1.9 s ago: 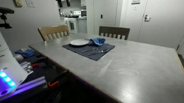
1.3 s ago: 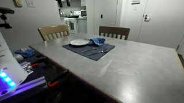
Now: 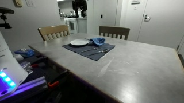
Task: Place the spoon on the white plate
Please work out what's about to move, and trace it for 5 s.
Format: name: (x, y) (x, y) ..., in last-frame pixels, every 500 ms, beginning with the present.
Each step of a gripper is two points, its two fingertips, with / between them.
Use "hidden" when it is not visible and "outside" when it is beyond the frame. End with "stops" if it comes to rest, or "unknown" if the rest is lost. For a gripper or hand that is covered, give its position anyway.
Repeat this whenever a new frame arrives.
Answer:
gripper: (84, 17)/(78, 16) (87, 22)/(81, 20) (89, 25)/(84, 23) (96, 36)/(93, 33) (96, 36)/(92, 33) (96, 45)/(94, 42) (98, 48)/(95, 45) (101, 50)/(99, 47) (102, 52)/(100, 49) (100, 53)/(98, 49) (100, 55)/(98, 51)

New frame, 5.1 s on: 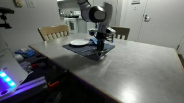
metal spoon: (99, 52) (99, 52) (99, 52) (99, 52) (99, 52) (99, 52) (99, 51) (99, 51) (99, 50) (97, 47) (91, 42)
gripper: (100, 55)/(98, 51) (100, 55)/(98, 51) (100, 55)/(98, 51) (100, 54)/(98, 51) (100, 53)/(98, 51) (100, 52)/(99, 52) (100, 52)/(99, 52) (99, 53)/(99, 52) (100, 50)/(100, 50) (99, 47)/(98, 47) (93, 43)/(92, 42)

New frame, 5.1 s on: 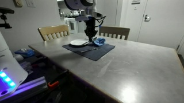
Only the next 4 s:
metal spoon: (89, 41) (82, 38) (80, 38) (79, 40) (79, 42) (79, 43) stops
gripper: (91, 42)/(91, 42) (82, 38)/(82, 38) (81, 38)/(80, 38) (80, 41)/(79, 41) (80, 42)/(80, 42) (80, 44)/(79, 44) (80, 44)/(80, 44) (82, 43)/(79, 44) (84, 40)/(77, 41)

